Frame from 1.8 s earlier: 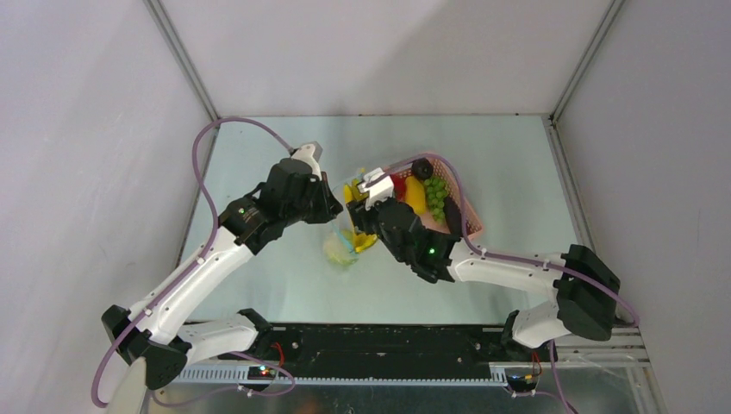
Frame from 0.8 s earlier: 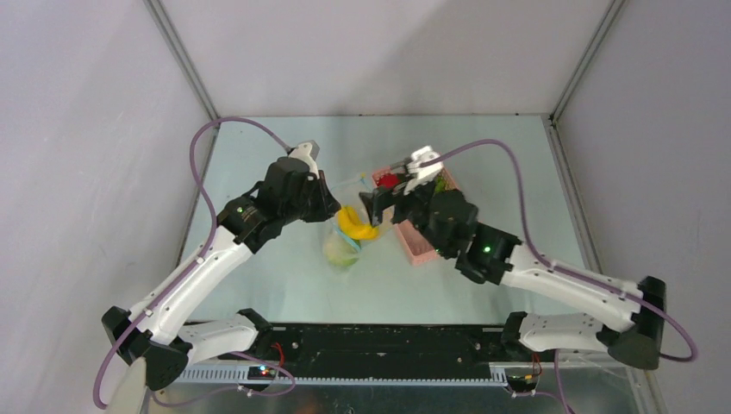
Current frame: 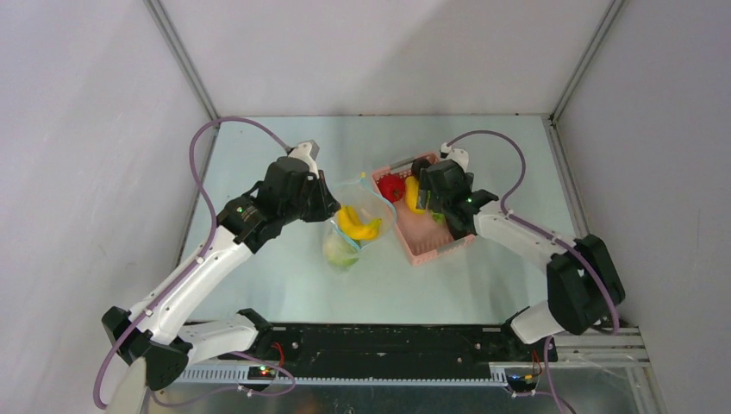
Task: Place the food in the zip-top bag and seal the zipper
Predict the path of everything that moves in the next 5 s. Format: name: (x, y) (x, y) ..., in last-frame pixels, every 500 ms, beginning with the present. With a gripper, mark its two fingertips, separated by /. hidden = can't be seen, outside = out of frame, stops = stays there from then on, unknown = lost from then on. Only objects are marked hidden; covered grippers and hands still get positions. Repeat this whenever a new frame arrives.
purple eggplant: (452, 213) (452, 213) (452, 213) (447, 213) (445, 207) (439, 195) (402, 177) (360, 183) (350, 200) (352, 226) (350, 224)
dark round fruit: (421, 168) (421, 168) (420, 168) (418, 168) (411, 169) stops
right gripper: (441, 217)/(420, 206) (449, 218)/(426, 212) (456, 222)/(433, 222) (456, 220)/(436, 224) (454, 215)/(436, 218) (450, 210)/(432, 209) (416, 217)/(401, 196) (377, 225)/(360, 204) (365, 233)/(349, 212) (364, 233)/(350, 214) (365, 228)/(354, 209)

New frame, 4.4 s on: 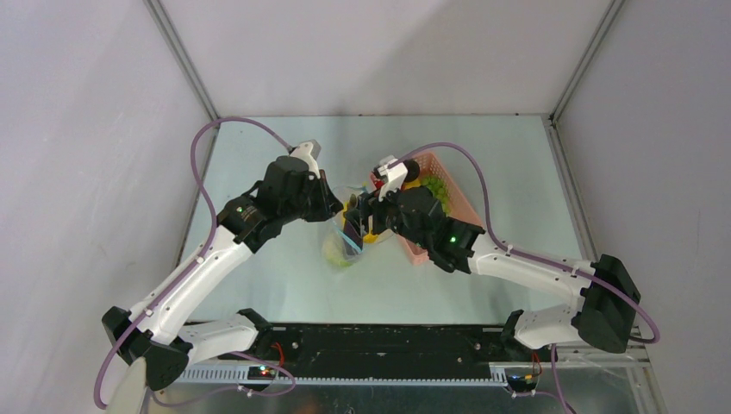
yellow mango: (417, 193) (417, 193) hidden hidden (413, 196) (414, 196) (415, 196) (415, 194) hidden hidden (431, 180)
dark round fruit: (409, 170) (409, 170) hidden hidden (408, 170) (407, 170) (407, 170) hidden hidden hidden (384, 178)
red tomato: (388, 188) (388, 188) hidden (388, 188) (388, 188) (388, 188) (388, 188) (389, 187) (389, 185) (396, 184) (404, 182)
right gripper: (364, 233)/(349, 214) (364, 233)/(352, 214) (367, 212)/(361, 193) (374, 212)/(369, 193) (414, 203)/(403, 193) (425, 205)/(407, 201) (423, 208)/(402, 205) (422, 206)/(401, 202) (422, 205)/(402, 201) (426, 212)/(409, 203) (432, 219)/(417, 205)

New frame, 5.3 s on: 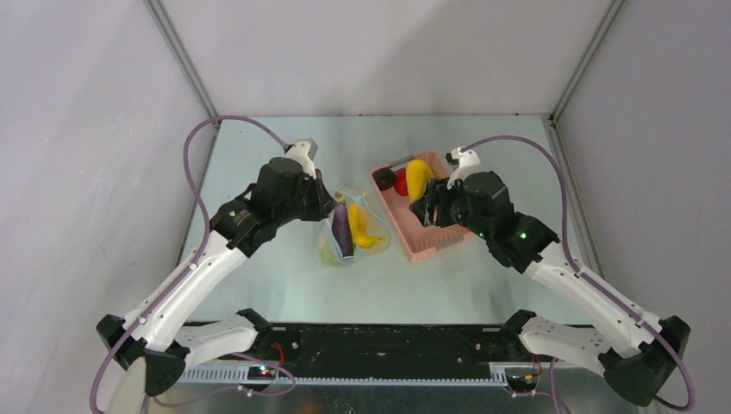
clear zip-top bag: (353, 225) (353, 225) (353, 228) (352, 228) (344, 226) (338, 226) stops
yellow banana bunch: (361, 228) (361, 228) (358, 228) (355, 226) (349, 225) stops
purple eggplant: (342, 226) (342, 226) (340, 230) (339, 230) (330, 227) (323, 225) stops
yellow mango: (420, 182) (363, 217) (360, 232) (358, 235) (349, 234) (342, 235) stops
dark round fruit: (384, 178) (384, 178) (384, 178) (384, 178) (384, 178) (384, 178) (384, 179) (385, 181) (388, 184) (391, 187) (394, 189)
red tomato: (405, 182) (405, 182) (405, 182) (405, 182) (405, 182) (406, 182) (407, 182) (408, 182) (412, 184) (417, 187) (417, 198)
pale green cabbage: (335, 247) (335, 247) (334, 248) (332, 248) (324, 244) (318, 241) stops
left gripper: (335, 208)/(338, 204) (335, 208)/(338, 204) (335, 208)/(338, 204) (333, 208)/(337, 204) (325, 207)/(329, 202) (318, 206)/(322, 202) stops
right gripper: (426, 225)/(411, 207) (394, 251)/(364, 238) (380, 255)/(354, 239) (379, 251)/(355, 234) (392, 222)/(375, 206) (395, 196)/(381, 183) (388, 187)/(373, 176) (391, 188)/(375, 179) (395, 189)/(377, 181) (400, 189)/(381, 183) (404, 190)/(384, 187)

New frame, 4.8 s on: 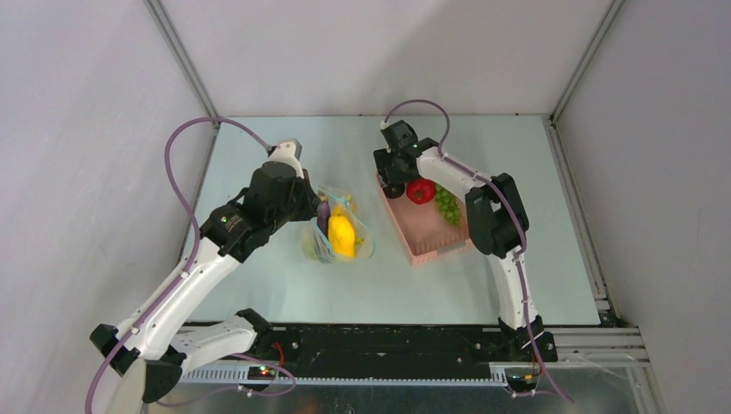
clear zip-top bag: (337, 226) (337, 226) (337, 226) (337, 226) (337, 227) (338, 228) (339, 227) (340, 226) (340, 225) (341, 224) (354, 216)
yellow banana bunch: (344, 225) (344, 225) (344, 225) (344, 225) (344, 225) (343, 225) (342, 223) (342, 221) (341, 219) (344, 218) (362, 221)
purple eggplant: (323, 225) (323, 225) (323, 225) (324, 226) (325, 227) (327, 228) (327, 228) (328, 228) (328, 227) (330, 226) (345, 223)
yellow mango: (342, 236) (342, 236) (342, 236) (342, 236) (344, 237) (345, 236) (346, 233) (345, 232) (345, 229) (345, 225) (354, 214)
dark round fruit: (393, 188) (397, 188) (401, 183) (387, 182) (353, 214) (349, 231) (356, 244) (362, 242) (359, 241) (353, 242) (346, 242)
red tomato: (420, 190) (412, 209) (406, 218) (404, 217) (404, 217) (404, 217) hidden hidden hidden hidden (408, 213)
pale green cabbage: (319, 241) (319, 241) (319, 241) (319, 242) (319, 243) (319, 244) (319, 244) (319, 244) (319, 244) (328, 243) (373, 238)
left gripper: (318, 207)/(321, 202) (318, 207)/(321, 202) (318, 207)/(321, 202) (320, 207)/(323, 202) (322, 207)/(325, 202) (323, 207)/(327, 202) (323, 207)/(326, 202) (322, 207)/(326, 202) (322, 207)/(326, 202) (325, 208)/(329, 203) (334, 212)/(337, 207)
right gripper: (403, 189)/(383, 184) (407, 190)/(387, 189) (411, 186)/(392, 186) (393, 194)/(374, 187) (362, 229)/(341, 216) (354, 237)/(334, 224) (353, 238)/(333, 227) (361, 240)/(345, 229) (367, 231)/(359, 219) (367, 222)/(362, 215) (363, 202)/(357, 193)

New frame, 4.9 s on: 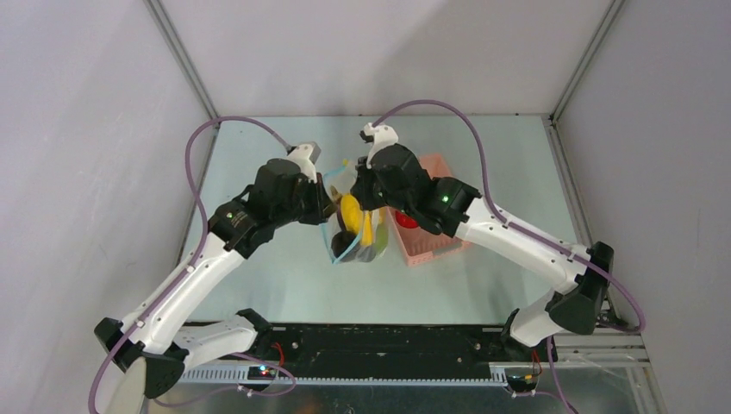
yellow banana bunch: (363, 223) (356, 209) (350, 208) (350, 214) (354, 224) (353, 226) stops
yellow mango: (352, 214) (364, 213) (361, 215) (366, 216) (367, 224) (362, 233) stops
dark round fruit: (344, 244) (358, 237) (352, 236) (340, 235) (335, 239) (328, 242) stops
red tomato: (408, 214) (409, 212) (409, 212) (409, 212) (409, 212) (409, 212) (409, 211) (408, 210) (408, 208) (410, 180) (360, 199)
pale green cabbage: (373, 238) hidden hidden (334, 237) (332, 243) (328, 241) stops
left gripper: (333, 212)/(337, 207) (335, 214)/(338, 209) (328, 211)/(331, 206) (321, 204)/(324, 199) stops
right gripper: (361, 202)/(355, 193) (372, 198)/(368, 190) (370, 205)/(367, 197) (381, 203)/(376, 196) (378, 211)/(371, 199) (422, 200)/(405, 189) (419, 213)/(398, 204) (419, 218)/(393, 205) (418, 216)/(393, 203) (416, 196)/(398, 180) (379, 222)/(354, 205)

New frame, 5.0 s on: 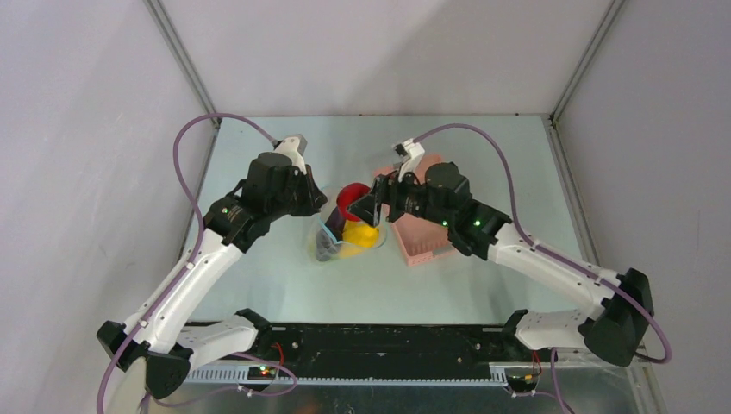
yellow banana bunch: (351, 230) (351, 232) (349, 234) (348, 236) (348, 236) (348, 236) (348, 237) (348, 238) (348, 238) (347, 240) (343, 244)
yellow mango: (360, 234) (361, 235) (360, 236) (359, 237) (358, 237) (358, 237) (358, 238) (359, 240) (360, 241) (360, 243) (356, 249)
red tomato: (354, 201) (348, 217) (348, 215) (348, 213) (348, 213) (348, 213) (350, 214) (351, 216) stops
green grape bunch: hidden hidden hidden (442, 213) (442, 213) (440, 212) (415, 199) (391, 186) (352, 201) (346, 219) (346, 240)
right gripper: (375, 225)/(349, 208) (365, 232)/(346, 216) (391, 226)/(373, 205) (417, 218)/(399, 197) (437, 206)/(421, 214) (434, 205)/(420, 212) (419, 204)/(401, 198) (404, 203)/(383, 185) (367, 214)/(344, 198) (359, 230)/(337, 216) (359, 248)/(337, 234)

